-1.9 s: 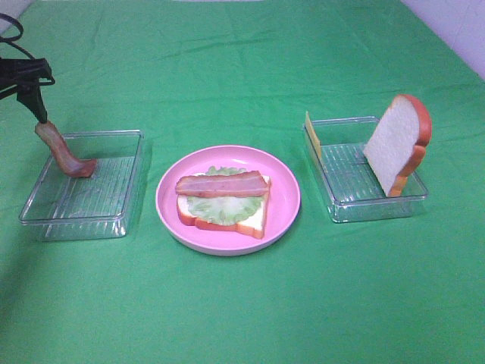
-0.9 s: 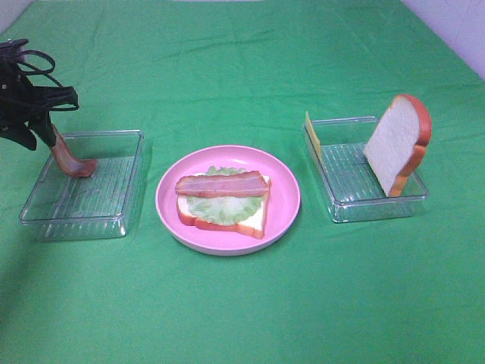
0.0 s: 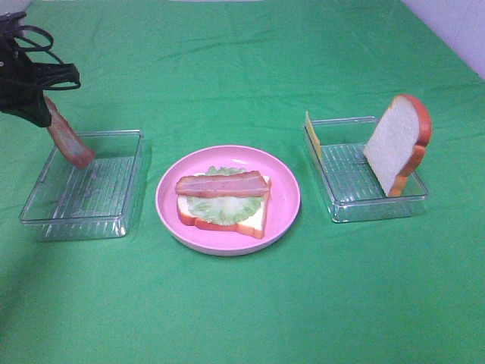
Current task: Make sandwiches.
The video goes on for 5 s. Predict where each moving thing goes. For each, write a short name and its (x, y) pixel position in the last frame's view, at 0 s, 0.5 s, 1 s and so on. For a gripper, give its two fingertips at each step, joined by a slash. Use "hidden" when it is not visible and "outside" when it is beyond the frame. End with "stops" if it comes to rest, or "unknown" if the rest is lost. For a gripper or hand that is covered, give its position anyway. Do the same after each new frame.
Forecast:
bacon strip: (67, 136) (95, 93) (202, 85) (256, 154) (246, 174) (235, 183) (224, 192) stops
left gripper: (43, 127)/(50, 124) (79, 86)/(86, 82) (189, 76)/(195, 72) (248, 145)/(255, 140) (226, 160)/(236, 156) (201, 144)/(228, 143) (176, 129)/(220, 129) (68, 73)/(130, 81) (6, 64)/(15, 62) outside outside

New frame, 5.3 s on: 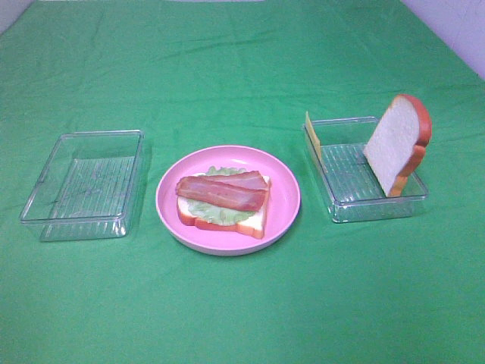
right gripper: outside outside outside outside outside (297, 84)/(342, 90) (283, 115)/(318, 120) (290, 132)/(314, 135) (302, 135)/(314, 136) (307, 136)/(315, 137) (302, 134)/(318, 135)

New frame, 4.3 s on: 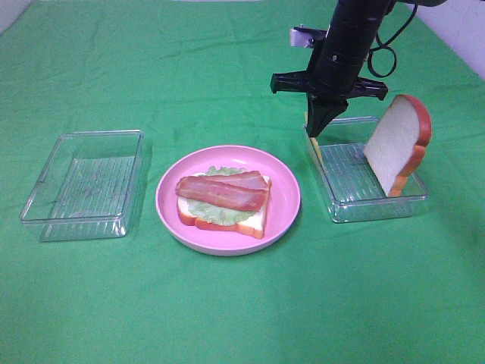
yellow cheese slice: (314, 140) (314, 140) (314, 140) (314, 140) (314, 140) (314, 140) (304, 123) (293, 105) (267, 93) (184, 139) (193, 163)
right gripper: (309, 136)/(314, 137) (304, 135)/(317, 136) (298, 133)/(320, 134) (294, 132)/(323, 133) (298, 137)/(320, 137) (302, 141)/(316, 140) (297, 121)/(307, 121) (290, 100)/(298, 99) (268, 85)/(273, 84) (185, 130)/(190, 129) (192, 155)/(197, 153)

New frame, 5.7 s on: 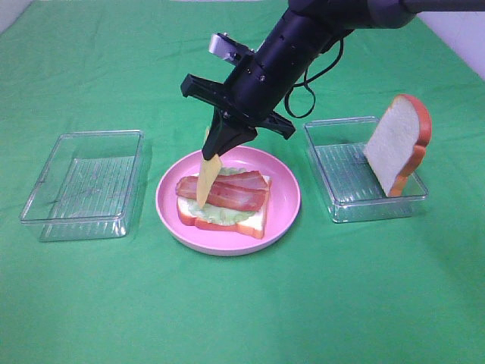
yellow cheese slice: (208, 168) (199, 181) (205, 189) (214, 196) stops
white bread slice: (398, 145) (398, 145) (398, 145) (398, 145) (398, 145) (398, 145) (398, 145) (398, 145) (366, 129) (327, 109) (286, 95)
right gripper: (206, 160)/(211, 158) (202, 172)/(207, 170) (216, 180)/(221, 178) (222, 172)/(257, 175) (270, 129)/(317, 127) (355, 82)/(410, 81) (391, 93)/(445, 95) (392, 130)/(437, 130) (365, 121)/(403, 122) (331, 100)/(362, 102) (296, 87)/(321, 90)

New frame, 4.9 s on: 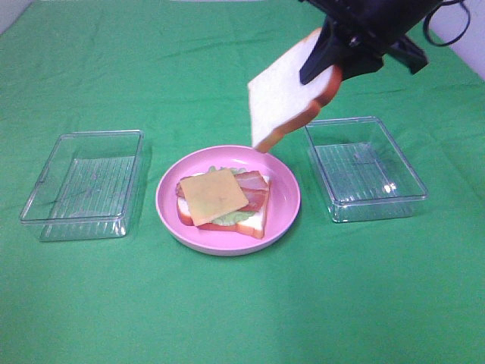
white bread slice: (293, 91) (243, 125) (194, 158) (198, 172) (206, 174) (211, 179) (216, 183) (219, 186) stops
right gripper: (302, 83)/(327, 85) (253, 118)/(277, 122) (203, 153)/(227, 160) (207, 167)/(231, 173) (216, 169)/(240, 174) (214, 172)/(250, 185) (215, 174)/(263, 193) (245, 174)/(295, 183) outside outside outside

